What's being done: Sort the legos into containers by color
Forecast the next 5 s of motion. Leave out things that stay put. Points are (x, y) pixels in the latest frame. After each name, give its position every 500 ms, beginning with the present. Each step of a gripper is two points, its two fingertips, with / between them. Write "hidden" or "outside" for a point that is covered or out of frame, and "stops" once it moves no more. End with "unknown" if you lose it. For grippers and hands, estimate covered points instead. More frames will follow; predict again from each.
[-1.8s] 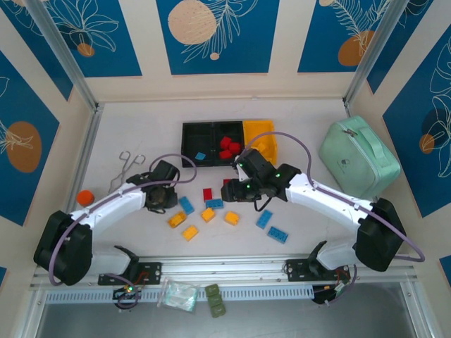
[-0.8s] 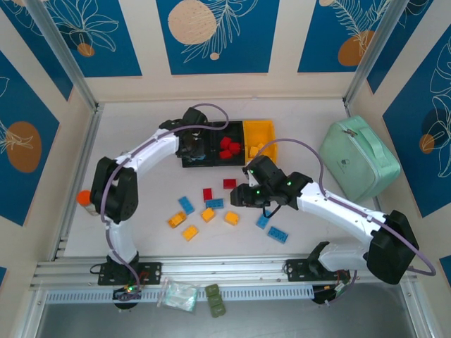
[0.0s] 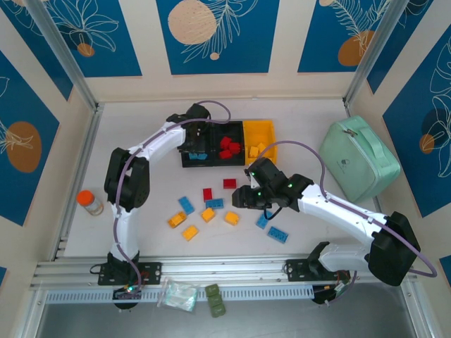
long blue lego brick: (264, 219) (264, 219) (264, 219) (264, 219) (260, 214) (251, 201) (238, 186) (221, 170) (205, 153) (195, 151) (195, 151)
robot's left gripper: (187, 149)/(197, 150) (188, 151)/(200, 152) (193, 178)/(205, 179) (198, 199)/(210, 200) (201, 201)/(213, 201) (198, 203)/(211, 203) (175, 210)/(188, 207) (166, 217)/(180, 212) stops
robot's right gripper: (236, 201)/(246, 202) (241, 199)/(253, 200) (256, 201)/(271, 205) (261, 210)/(278, 215) (260, 213)/(272, 217) (255, 206)/(262, 207) (230, 172)/(236, 173) (204, 152)/(210, 153) (195, 143)/(201, 143) (193, 142)/(204, 143) (189, 141)/(200, 141)

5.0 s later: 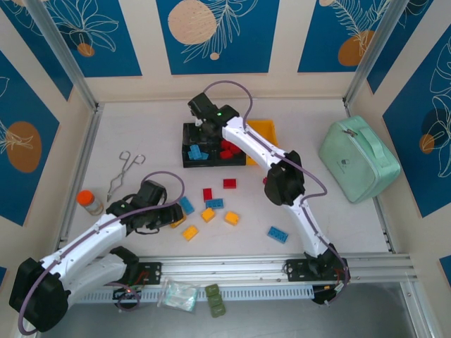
long yellow lego brick: (177, 220) (177, 220) (177, 221) (176, 222) (174, 222) (187, 199) (227, 170) hidden hidden (264, 154) (264, 154)
robot's left gripper: (165, 219)/(179, 214) (166, 214)/(182, 212) (167, 217)/(185, 218) (175, 221)/(185, 222) (174, 218)/(181, 219) (188, 195)/(194, 196) (228, 167)/(234, 168) (254, 145)/(260, 146) (260, 144)/(266, 146) (259, 143)/(270, 146) (245, 147)/(259, 151)
robot's right gripper: (189, 142)/(200, 141) (210, 162)/(222, 161) (243, 195)/(256, 195) (244, 195)/(256, 196) (238, 208)/(250, 208) (245, 202)/(257, 203) (273, 199)/(284, 204) (278, 204)/(289, 211) stops

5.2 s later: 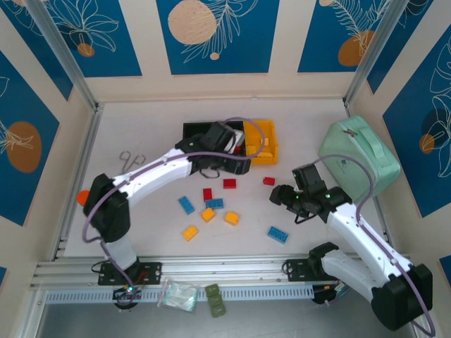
red lego brick: (268, 181) (268, 181) (268, 181) (264, 175) (249, 156) (236, 140) (231, 137) (231, 139) stops
robot's left gripper: (232, 162)/(247, 166) (204, 194)/(220, 198) (199, 203)/(215, 204) (199, 203)/(215, 205) (191, 201)/(208, 201) (186, 203)/(203, 203) (184, 205)/(201, 205) (184, 205)/(200, 204) (181, 208)/(198, 207) (176, 215)/(193, 211) (178, 211)/(193, 208)
robot's right gripper: (275, 198)/(291, 205) (266, 180)/(283, 186) (264, 176)/(279, 179) (265, 177)/(273, 179) (245, 150)/(254, 151) (230, 136)/(238, 137) (228, 131)/(238, 131) (228, 133)/(241, 133) (233, 149)/(247, 149) (248, 190)/(262, 190) (241, 206)/(254, 206)

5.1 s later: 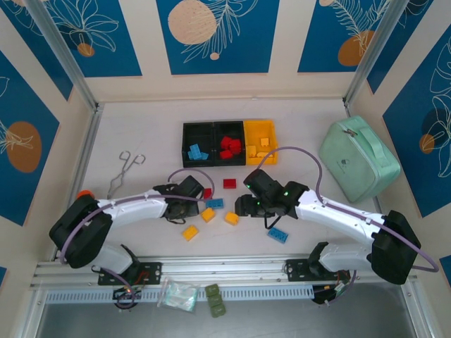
long blue lego brick: (278, 234) (278, 234) (278, 234) (278, 234) (278, 234) (278, 234) (278, 234) (278, 234) (278, 234) (267, 221) (254, 204)
robot's left gripper: (178, 211)/(191, 208) (179, 208)/(186, 207) (184, 178)/(190, 177) (196, 158)/(203, 157) (201, 149)/(207, 148) (198, 150)/(209, 149) (195, 153)/(208, 152) (205, 182)/(220, 184) (207, 196)/(221, 198) (207, 200)/(221, 201) (196, 202)/(211, 202)
robot's right gripper: (240, 209)/(254, 209) (237, 209)/(250, 209) (232, 206)/(245, 206) (232, 205)/(245, 205) (235, 204)/(248, 205) (236, 203)/(249, 204) (247, 205)/(264, 207) (268, 218)/(291, 225) (269, 226)/(289, 234) (271, 228)/(285, 234) (249, 199)/(264, 203)

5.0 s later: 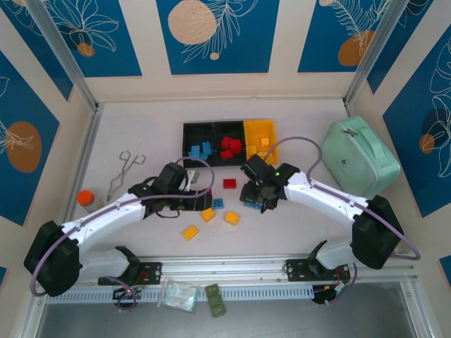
long blue lego brick: (254, 204) (228, 172) (210, 150) (204, 140) (203, 142) (199, 142) stops
robot's left gripper: (195, 202)/(211, 202) (176, 206)/(192, 202) (166, 212)/(182, 207) (165, 214)/(181, 208) (165, 214)/(181, 208) (167, 215)/(183, 210) (176, 222)/(192, 220) (178, 231)/(195, 234) (181, 233)/(189, 235) (204, 207)/(211, 209) (236, 177)/(242, 179)
robot's right gripper: (249, 198)/(263, 202) (221, 167)/(236, 168) (203, 145)/(216, 146) (200, 133)/(214, 135) (199, 134)/(216, 136) (202, 138)/(219, 139) (229, 174)/(246, 174) (250, 205)/(265, 206) (251, 210)/(266, 213) (256, 207)/(271, 211) (276, 197)/(289, 206)

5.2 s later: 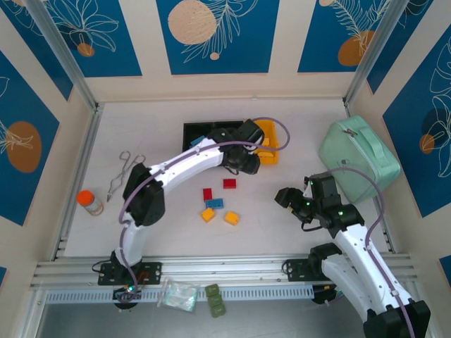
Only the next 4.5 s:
yellow lego brick: (232, 218) (232, 218) (232, 218) (232, 218) (232, 218) (232, 218) (232, 218) (234, 218) (242, 199) (258, 168)
robot's left gripper: (246, 166)/(253, 168) (255, 149)/(261, 151) (254, 145)/(264, 148) (250, 146)/(264, 150) (225, 160)/(240, 164) (184, 199)/(199, 199) (177, 213)/(192, 211) (178, 214)/(193, 212) (184, 211)/(198, 209) (197, 202)/(210, 200)
robot's right gripper: (278, 198)/(290, 207) (278, 200)/(290, 209) (279, 199)/(291, 209) (277, 200)/(289, 210) (261, 205)/(276, 211) (239, 207)/(256, 212) (226, 213)/(243, 216) (231, 215)/(240, 216) (238, 199)/(247, 200) (259, 158)/(267, 161)

